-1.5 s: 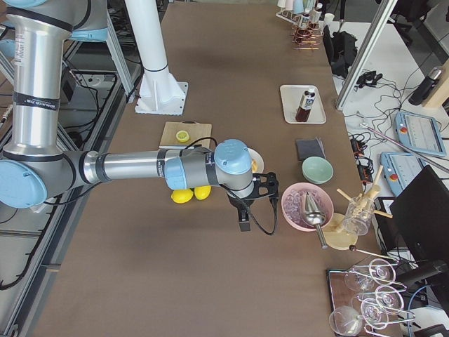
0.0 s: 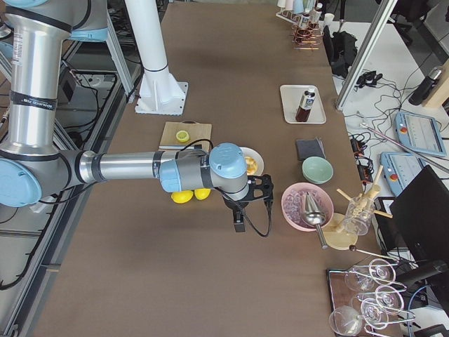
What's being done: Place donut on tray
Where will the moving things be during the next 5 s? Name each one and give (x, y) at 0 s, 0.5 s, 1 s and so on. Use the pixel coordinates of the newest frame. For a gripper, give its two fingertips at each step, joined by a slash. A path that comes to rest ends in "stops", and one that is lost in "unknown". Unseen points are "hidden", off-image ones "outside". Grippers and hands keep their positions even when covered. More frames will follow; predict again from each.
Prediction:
white plate with donut: (245, 164) (245, 164) (245, 164) (245, 164) (245, 164) (245, 164) (245, 163) (244, 163) (246, 156) (252, 134) (254, 116)
robot's left gripper: outside outside outside outside outside outside outside outside outside outside (248, 12)/(248, 14)
robot's right gripper: (241, 202)/(242, 227) (239, 201)/(241, 227) (236, 200)/(238, 225) (239, 191)/(241, 213) (244, 181)/(245, 200) (244, 174)/(243, 191) (242, 175)/(241, 189) (242, 180)/(242, 189) (246, 178)/(246, 178) (251, 156)/(250, 157) (248, 131)/(248, 131)

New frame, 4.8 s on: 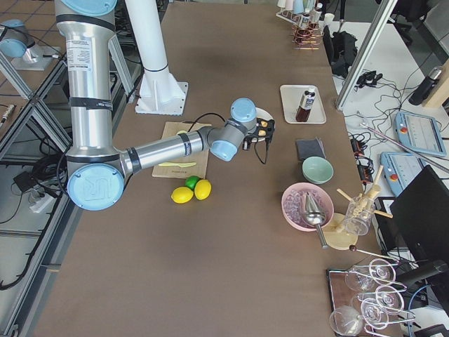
white plate with donut: (256, 121) (251, 110) (247, 98) (243, 87) (240, 82) (237, 77) (235, 76) (237, 76) (243, 78) (261, 82) (283, 88)
robot's left gripper: (247, 0)/(246, 4) (246, 23)/(248, 25) (237, 46)/(242, 48) (227, 57)/(232, 60) (225, 59)/(229, 63) (225, 61)/(229, 64) (226, 62)/(228, 65) (229, 64)/(229, 64) (232, 65)/(232, 65) (258, 69)/(259, 69) (286, 77)/(287, 77)
robot's right gripper: (249, 141)/(249, 141) (245, 117)/(245, 118) (237, 106)/(237, 106) (233, 97)/(233, 98) (229, 90)/(229, 90) (228, 88)/(228, 88) (226, 86)/(226, 87) (225, 86)/(225, 87) (227, 77)/(224, 88) (229, 82)/(225, 98) (232, 99)/(230, 115)

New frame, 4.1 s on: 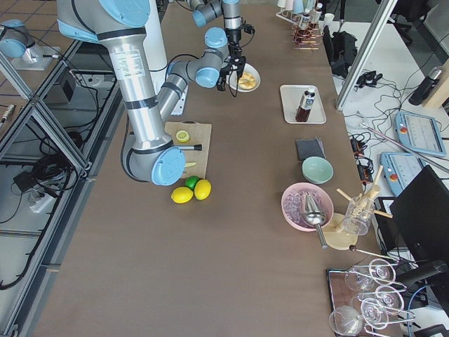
white plate with donut: (244, 78) (266, 84) (289, 90) (303, 94) stops
robot's left gripper: (235, 65)/(236, 66) (267, 71)/(267, 71) (289, 79)/(289, 80) (291, 86)/(292, 86) (290, 85)/(293, 86) (274, 71)/(280, 75) (261, 42)/(261, 48) (255, 16)/(251, 21) outside/(240, 2) outside outside
robot's right gripper: (227, 76)/(224, 89) (229, 85)/(226, 101) (234, 103)/(233, 119) (243, 114)/(241, 131) (245, 119)/(243, 137) (245, 126)/(244, 144) (249, 150)/(249, 169) (245, 179)/(248, 200) (234, 198)/(237, 221) stops

